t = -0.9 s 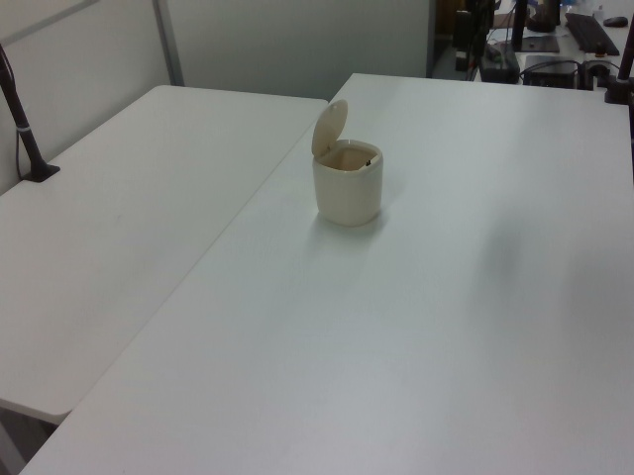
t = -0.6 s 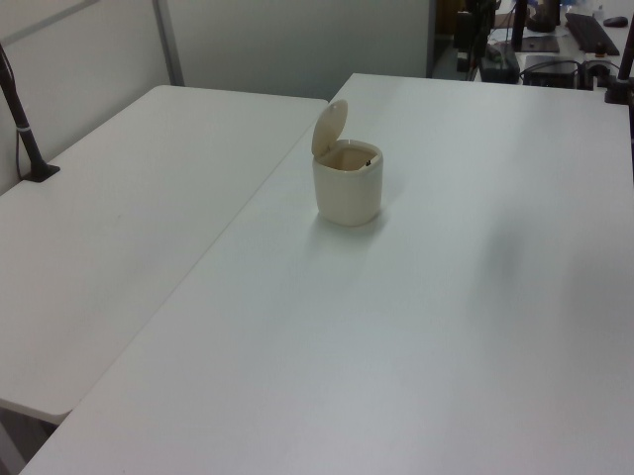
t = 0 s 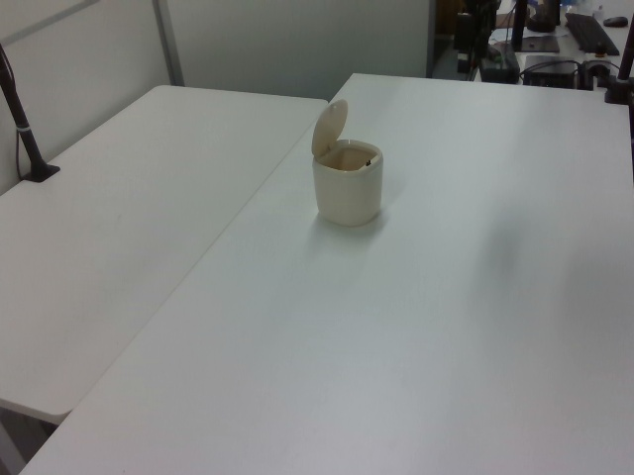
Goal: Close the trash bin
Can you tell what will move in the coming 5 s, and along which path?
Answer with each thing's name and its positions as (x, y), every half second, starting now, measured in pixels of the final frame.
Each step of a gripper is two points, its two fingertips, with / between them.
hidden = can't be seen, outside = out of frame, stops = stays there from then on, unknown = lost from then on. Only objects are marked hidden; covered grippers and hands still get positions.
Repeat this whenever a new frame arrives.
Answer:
cream trash bin lid: (330, 128) (330, 128) (330, 128) (330, 128) (330, 128) (330, 128) (336, 133) (345, 148) (348, 155) stops
gripper: (481, 58)/(464, 73) (476, 63)/(460, 78) (468, 67)/(453, 82) (394, 73)/(390, 76) (330, 57)/(327, 58) (311, 90)/(309, 91) (330, 119)/(328, 120) (344, 146)/(342, 147) (347, 159)/(346, 161) (347, 159)/(345, 161) (390, 112)/(380, 119)

